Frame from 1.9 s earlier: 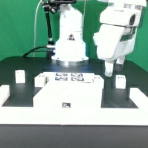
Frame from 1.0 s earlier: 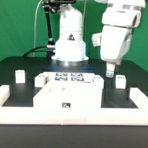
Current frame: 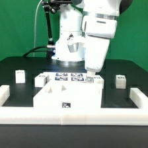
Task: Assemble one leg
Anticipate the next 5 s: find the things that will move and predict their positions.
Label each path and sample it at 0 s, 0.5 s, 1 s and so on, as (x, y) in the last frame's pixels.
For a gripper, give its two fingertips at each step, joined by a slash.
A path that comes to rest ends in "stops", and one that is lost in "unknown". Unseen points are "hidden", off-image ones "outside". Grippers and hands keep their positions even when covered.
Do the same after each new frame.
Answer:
white square tabletop: (70, 96) (70, 96) (70, 96) (73, 97) (74, 98) (74, 98) (85, 98) (94, 99) (100, 100) (104, 100) (108, 99)
gripper: (89, 81)/(88, 74) (79, 90)/(79, 82) (82, 94)/(82, 86) (82, 91)/(82, 89) (82, 91)/(82, 90) (82, 91)/(82, 90) (88, 90)/(88, 90) (91, 91)/(91, 90) (109, 92)/(108, 91) (109, 94)/(107, 90) (110, 96)/(106, 88)

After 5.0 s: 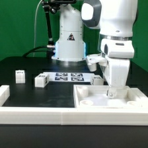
gripper: (110, 96)/(106, 88) (111, 88)/(107, 81) (111, 79)/(108, 73) (108, 77)/(115, 74) (114, 76)/(129, 74) (116, 74)/(136, 73) (117, 74)/(138, 73) (112, 74)/(132, 74) (111, 74)/(131, 74) (110, 75)/(129, 76) (111, 79)/(130, 80)

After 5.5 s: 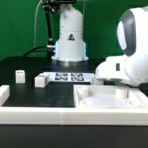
white table leg: (120, 81) (122, 82) (122, 82) (127, 64) (131, 62) (132, 61) (132, 64) (132, 67) (134, 71) (136, 77) (138, 82)
gripper: (112, 81)/(130, 82) (116, 82)/(127, 82) (118, 82)/(126, 82) (121, 63)/(130, 63) (125, 62)/(134, 62) (126, 63)/(136, 62) (132, 61)/(143, 61) (126, 67)/(136, 65) (126, 68)/(137, 67) (129, 77)/(140, 75) (132, 80)/(144, 79)

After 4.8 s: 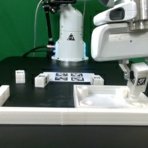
white table leg: (138, 81) (139, 84) (138, 85) (137, 88) (136, 89) (135, 89) (135, 89) stops
gripper: (132, 78)/(144, 77) (133, 81)/(145, 80) (133, 82)/(144, 81) (131, 85)/(142, 84) (131, 87)/(142, 86) (127, 88)/(146, 86) (124, 88)/outside (124, 80)/outside (121, 84)/(146, 81) (124, 85)/(145, 82) (130, 84)/(141, 83)

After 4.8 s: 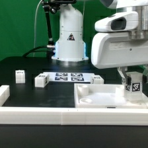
gripper: (129, 84)/(141, 83) (129, 84)/(142, 84) (129, 83)/(141, 85) (129, 83)/(138, 86) (123, 83)/outside (122, 84)/outside (127, 85)/outside (129, 85)/outside (133, 85)/(144, 83) (131, 85)/(143, 84) (129, 84)/(142, 85)

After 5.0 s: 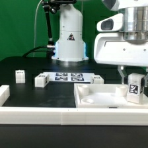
gripper: (129, 84)/(142, 85) (130, 83)/(139, 85) (125, 82)/(145, 87) (123, 83)/outside (121, 84)/outside (123, 85)/outside (128, 85)/(145, 84) (131, 84)/(143, 84) (129, 84)/(142, 85) (130, 83)/(140, 86) (131, 83)/(138, 86)

